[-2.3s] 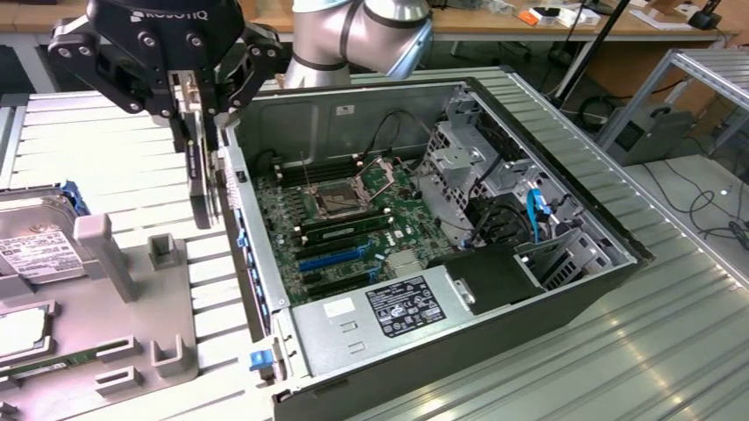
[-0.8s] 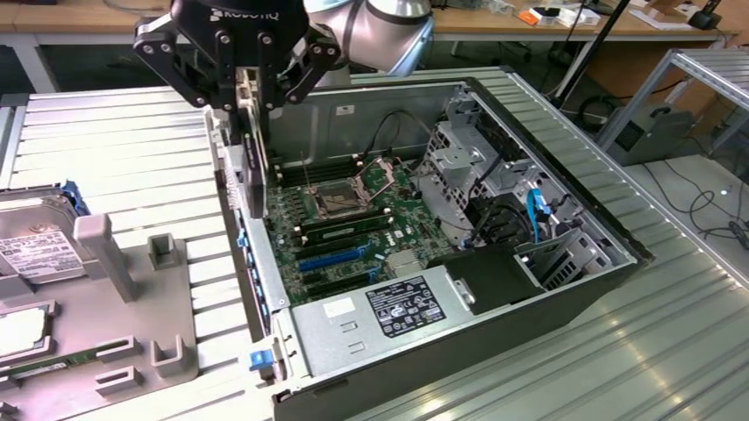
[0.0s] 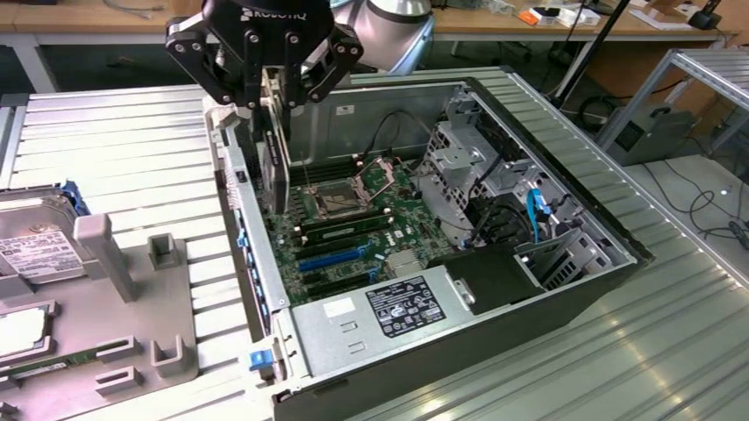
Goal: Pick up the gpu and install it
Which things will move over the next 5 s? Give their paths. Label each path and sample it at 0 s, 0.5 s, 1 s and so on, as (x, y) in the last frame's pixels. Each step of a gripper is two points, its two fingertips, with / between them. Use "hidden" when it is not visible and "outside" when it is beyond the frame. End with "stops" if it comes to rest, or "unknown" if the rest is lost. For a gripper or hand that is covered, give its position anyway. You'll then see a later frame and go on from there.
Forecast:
graphics card with black fan: (274, 145) (288, 142) (302, 141) (315, 139) (327, 137) (338, 136) (349, 136) (359, 135) (368, 135) (376, 135) (383, 135)
gripper: (284, 132)/(264, 133) (296, 131)/(277, 132) (309, 129)/(290, 130) (321, 128)/(302, 129) (331, 127)/(313, 127) (343, 125)/(326, 126) (357, 124)/(340, 124) (370, 123)/(353, 123) (378, 122)/(362, 122) (390, 121)/(374, 121) (393, 126)/(377, 126)

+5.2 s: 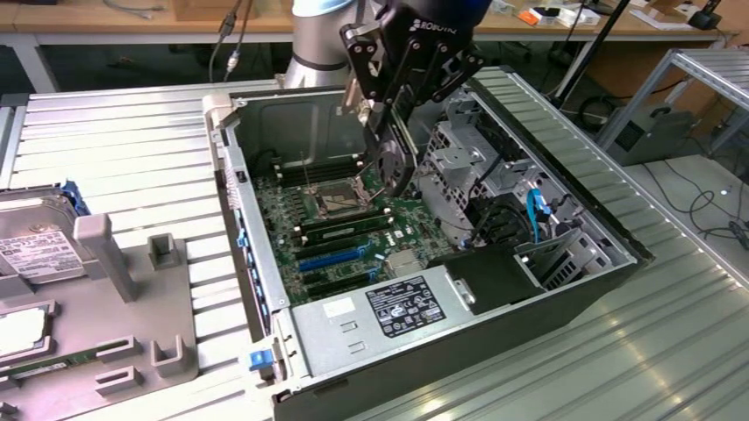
graphics card with black fan: (386, 136) (390, 133) (400, 128) (406, 122) (410, 116) (409, 109) (408, 109) (408, 109) (413, 110) (419, 112) (424, 118)
gripper: (394, 127)/(379, 127) (400, 127)/(385, 127) (410, 122)/(396, 122) (417, 117)/(403, 116) (422, 111)/(409, 111) (418, 103)/(405, 103) (418, 105)/(404, 105) (418, 105)/(404, 105) (418, 105)/(404, 105) (428, 105)/(414, 105) (435, 115)/(422, 116)

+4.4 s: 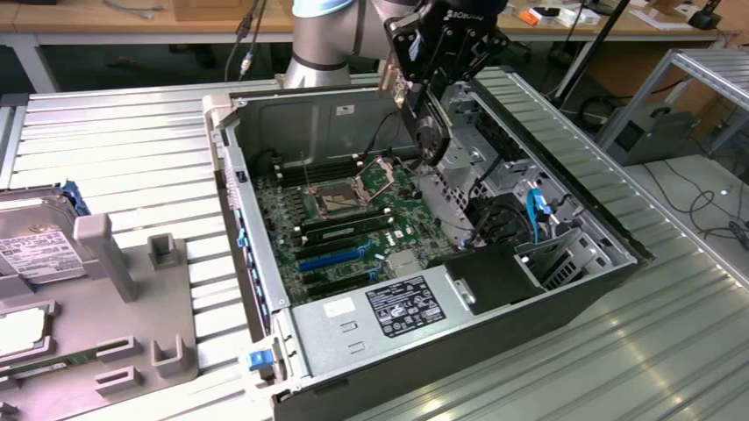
graphics card with black fan: (418, 111) (423, 117) (426, 121) (427, 125) stops
gripper: (428, 105)/(414, 105) (434, 114)/(421, 115) (434, 117)/(421, 118) (438, 122)/(426, 123) stops

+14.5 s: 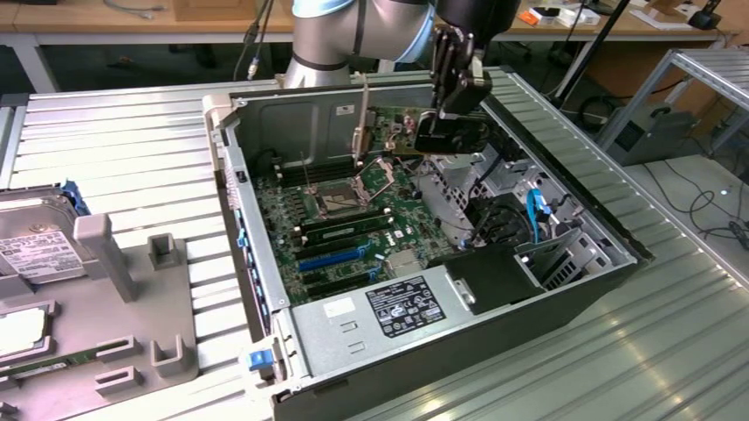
graphics card with black fan: (424, 130) (424, 130) (424, 131) (424, 131) (424, 132) (423, 133) (422, 136) (419, 141) (418, 143) stops
gripper: (435, 121)/(438, 130) (435, 121)/(439, 130) (434, 121)/(439, 130) (434, 121)/(440, 129) (434, 121)/(440, 129) (434, 120)/(441, 129) (431, 125)/(438, 133) (428, 129)/(435, 138) (427, 132)/(433, 141) stops

